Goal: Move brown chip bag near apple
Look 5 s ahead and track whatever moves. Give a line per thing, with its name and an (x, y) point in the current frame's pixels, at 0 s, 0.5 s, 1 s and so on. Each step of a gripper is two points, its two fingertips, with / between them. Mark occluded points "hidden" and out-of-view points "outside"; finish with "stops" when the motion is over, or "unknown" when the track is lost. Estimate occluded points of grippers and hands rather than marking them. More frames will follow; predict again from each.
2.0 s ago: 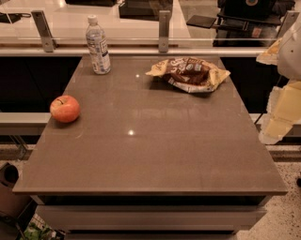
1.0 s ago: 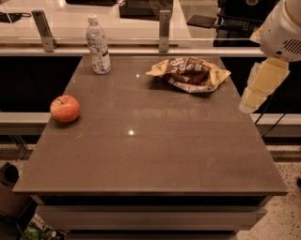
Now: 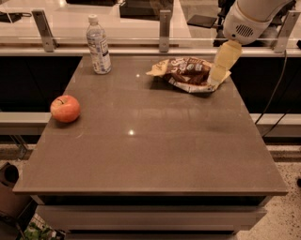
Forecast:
brown chip bag: (190, 75) (190, 75) (190, 75) (190, 75) (190, 75) (190, 75) (186, 74) (184, 73) stops
robot gripper: (213, 83)/(227, 30) (196, 77)/(210, 34) (182, 77)/(195, 39) (180, 81)/(192, 44) (178, 84)/(190, 48) (177, 86)/(187, 51) (170, 94)/(181, 61) (168, 96)/(179, 63) (169, 94)/(178, 66) (171, 89)/(177, 71) (172, 87)/(177, 73)

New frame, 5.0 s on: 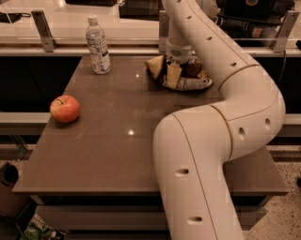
brown chip bag: (182, 73) (183, 73) (183, 73) (183, 73) (180, 67) (178, 60) (177, 58) (175, 52) (176, 51) (175, 54) (169, 61)
robot gripper: (172, 87)/(177, 73) (172, 87)/(177, 73) (173, 86)/(178, 73) (173, 86)/(178, 73) (173, 77)/(177, 66) (172, 68)/(176, 59) (171, 66)/(175, 57) (168, 60)/(173, 51) (169, 59)/(174, 49) (167, 62)/(172, 53) (160, 70)/(166, 60)

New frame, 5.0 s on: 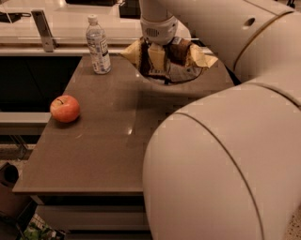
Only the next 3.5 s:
brown chip bag: (169, 61) (159, 70) (149, 78) (139, 85) (127, 88) (125, 87) (123, 87) (118, 95)
robot gripper: (160, 70)/(166, 60) (151, 79)/(157, 68) (142, 88)/(148, 77) (131, 95)/(138, 83) (118, 97)/(127, 86) (116, 96)/(125, 85) (114, 96)/(125, 84) (113, 100)/(130, 75)

